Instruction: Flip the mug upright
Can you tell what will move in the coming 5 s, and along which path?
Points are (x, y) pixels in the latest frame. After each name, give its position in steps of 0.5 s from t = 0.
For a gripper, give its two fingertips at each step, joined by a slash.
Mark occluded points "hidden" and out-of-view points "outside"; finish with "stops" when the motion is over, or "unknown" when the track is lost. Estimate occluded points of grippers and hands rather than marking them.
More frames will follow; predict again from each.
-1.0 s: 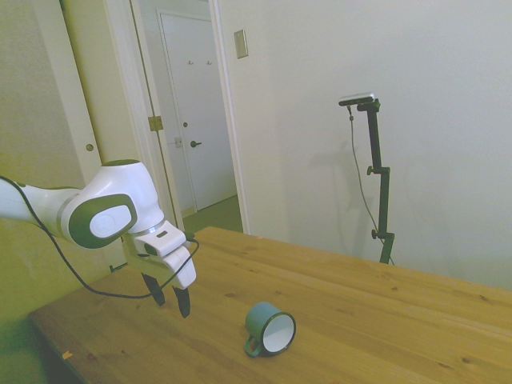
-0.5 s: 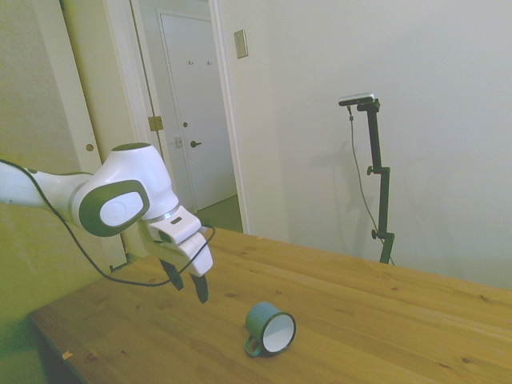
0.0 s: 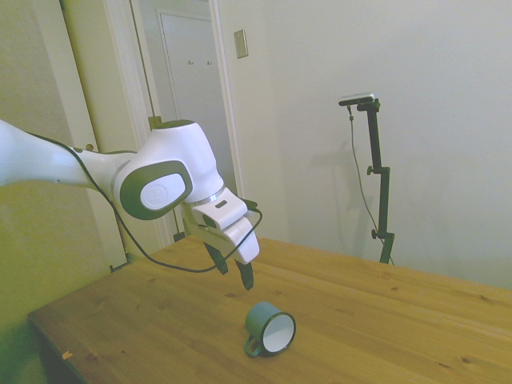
gripper: (250, 286)/(227, 272) (284, 307)/(257, 285) (299, 322)/(272, 294) (298, 335)/(272, 306) (284, 339)/(260, 308) (272, 327)/(249, 296) (271, 325)/(251, 294) (268, 322)/(247, 292) (263, 318)/(248, 297) (259, 313)/(251, 301) (260, 305)/(259, 305)

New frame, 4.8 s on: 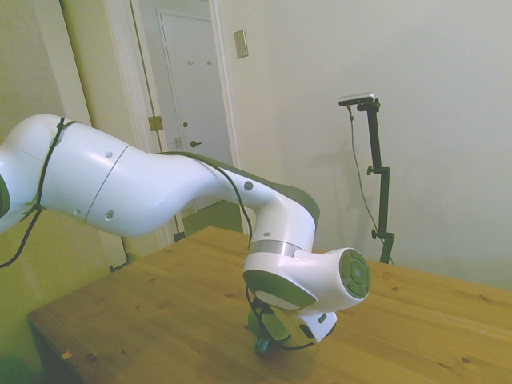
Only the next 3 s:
teal enamel mug: (271, 326) (278, 314) (262, 279) (278, 300) (290, 314) (295, 317) (296, 318)
gripper: (256, 307)/(255, 305) (262, 298)/(262, 298) (251, 269)/(251, 269) (267, 291)/(267, 291) (277, 304)/(277, 304) (283, 307)/(283, 307) (285, 305)/(281, 303)

